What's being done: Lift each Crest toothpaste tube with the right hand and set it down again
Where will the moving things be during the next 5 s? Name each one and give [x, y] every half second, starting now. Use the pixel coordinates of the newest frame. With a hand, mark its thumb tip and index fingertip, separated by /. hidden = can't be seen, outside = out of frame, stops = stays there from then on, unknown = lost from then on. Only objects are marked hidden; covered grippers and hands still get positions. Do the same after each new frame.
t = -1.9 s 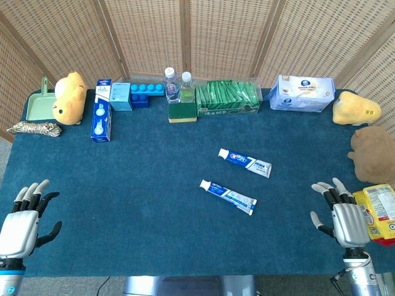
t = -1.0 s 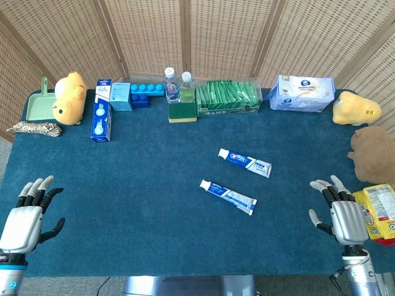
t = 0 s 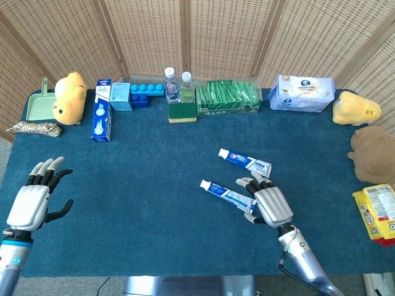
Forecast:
blue and white Crest toothpaste tube: [230, 197] [230, 197] [230, 197] [230, 196] [230, 195] [230, 195] [230, 195] [227, 196] [231, 196] [240, 200] [233, 204]
left robot hand: [72, 200]/[73, 171] [70, 200]/[71, 171] [69, 201]/[70, 172] [70, 202]/[70, 172] [70, 202]/[71, 173] [67, 203]/[68, 173] [68, 202]/[69, 173] [67, 203]/[67, 174] [69, 205]/[69, 176] [94, 199]/[99, 172] [135, 200]/[144, 176]
right robot hand: [246, 214]/[237, 181] [235, 209]/[223, 176] [233, 208]/[222, 176] [238, 202]/[227, 172] [235, 202]/[224, 179] [230, 203]/[220, 183] [233, 202]/[223, 183] [232, 201]/[225, 185] [234, 201]/[232, 188] [242, 204]/[242, 193] [234, 209]/[236, 197]

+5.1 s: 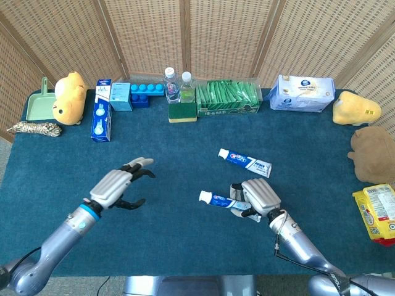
blue and white Crest toothpaste tube: [230, 205] [230, 203] [227, 204] [223, 206] [219, 209] [217, 211] [216, 213] [216, 213] stops
left robot hand: [144, 200]/[154, 177] [170, 208]/[184, 186] [174, 206]/[187, 184] [176, 206]/[189, 184] [181, 208]/[193, 187] [185, 208]/[196, 191] [186, 208]/[195, 194] [187, 206]/[194, 196] [185, 205]/[192, 196] [182, 203]/[190, 194] [178, 197]/[184, 190]
right robot hand: [232, 210]/[233, 197] [230, 208]/[231, 195] [227, 209]/[229, 197] [224, 212]/[225, 198] [219, 215]/[221, 201] [217, 217]/[219, 203] [216, 219]/[217, 205] [216, 220]/[218, 205] [217, 220]/[219, 206] [216, 220]/[218, 206] [219, 222]/[222, 208]

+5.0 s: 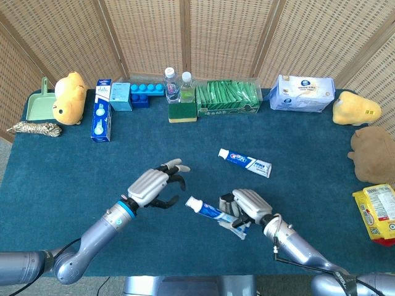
blue and white Crest toothpaste tube: [218, 216] [218, 218] [220, 212] [217, 216] [216, 220] [213, 226] [230, 218] [262, 209] [271, 216] [271, 226] [270, 230]
left robot hand: [178, 197]/[184, 190] [177, 193]/[186, 183] [179, 206]/[193, 176] [181, 207]/[195, 175] [178, 205]/[192, 172] [180, 204]/[192, 171] [164, 196]/[175, 160] [123, 189]/[126, 152] [100, 189]/[99, 151] [90, 190]/[89, 156] [85, 192]/[87, 162]
right robot hand: [219, 222]/[222, 208] [219, 224]/[221, 210] [220, 218]/[223, 205] [217, 223]/[219, 209] [215, 227]/[217, 213] [212, 231]/[214, 217] [229, 223]/[231, 209] [261, 214]/[264, 201] [273, 215]/[272, 199] [275, 208]/[271, 182] [259, 194]/[256, 162]

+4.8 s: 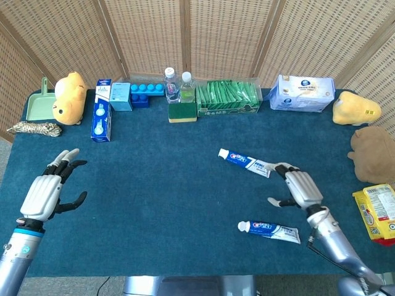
blue and white Crest toothpaste tube: [246, 162] [246, 162] [246, 162] [245, 163] [242, 169] [241, 170] [241, 170] [242, 171] [233, 173] [235, 180] [235, 193]
left robot hand: [86, 192]/[87, 162] [84, 191]/[86, 162] [85, 191]/[86, 162] [84, 191]/[86, 162] [85, 192]/[87, 163] [85, 193]/[87, 163] [84, 194]/[85, 163] [83, 194]/[84, 163] [80, 194]/[80, 162] [91, 196]/[92, 165] [121, 191]/[127, 164]
right robot hand: [268, 199]/[265, 166] [243, 183]/[239, 153] [237, 172]/[235, 149] [235, 170]/[236, 151] [232, 179]/[232, 162] [238, 178]/[237, 162] [242, 178]/[240, 161] [245, 177]/[242, 162] [236, 177]/[235, 165] [236, 185]/[237, 173] [235, 198]/[238, 185]

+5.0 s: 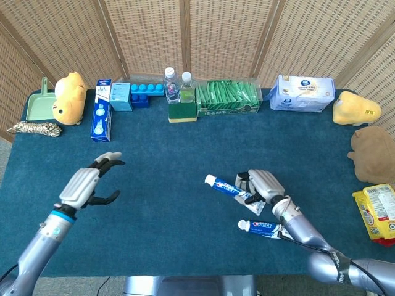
blue and white Crest toothpaste tube: [235, 192] [226, 202] [217, 208] [212, 210] [212, 212] [212, 215] [213, 218] [213, 221] [212, 220] [211, 218] [209, 218]
left robot hand: [118, 191]/[125, 163] [152, 194]/[163, 169] [171, 198]/[183, 177] [177, 201]/[190, 182] [180, 201]/[191, 186] [182, 199]/[190, 189] [181, 197]/[191, 188] [182, 197]/[193, 188] [181, 198]/[194, 184] [180, 202]/[193, 184] [180, 205]/[192, 187]
right robot hand: [236, 197]/[238, 184] [228, 207]/[230, 193] [218, 212]/[220, 197] [214, 214]/[215, 199] [213, 217]/[214, 201] [214, 219]/[215, 204] [214, 223]/[215, 207] [214, 226]/[215, 210] [213, 224]/[214, 209] [212, 223]/[212, 207] [210, 223]/[211, 207]

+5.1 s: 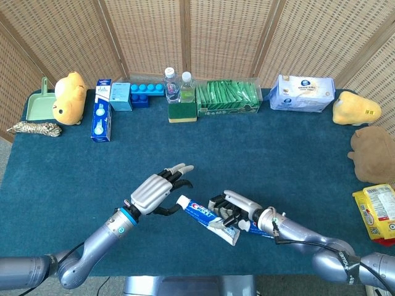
blue and white Crest toothpaste tube: [209, 219] [210, 224] [211, 227] [211, 227] [214, 227] [215, 224] [233, 197] [250, 180] [257, 177] stops
left robot hand: [180, 205]/[192, 187] [180, 200]/[191, 189] [180, 199]/[193, 189] [181, 200]/[194, 187] [180, 199]/[191, 186] [178, 197]/[191, 183] [138, 181]/[148, 159] [87, 185]/[92, 162] [62, 194]/[63, 169] [51, 202]/[53, 179] [43, 214]/[44, 193]
right robot hand: [210, 224]/[210, 208] [210, 229]/[211, 212] [212, 232]/[212, 215] [212, 232]/[212, 215] [214, 231]/[214, 215] [214, 228]/[214, 213] [233, 202]/[233, 187] [253, 184]/[253, 170] [269, 179]/[264, 157] [291, 177]/[290, 156] [313, 197]/[313, 178]

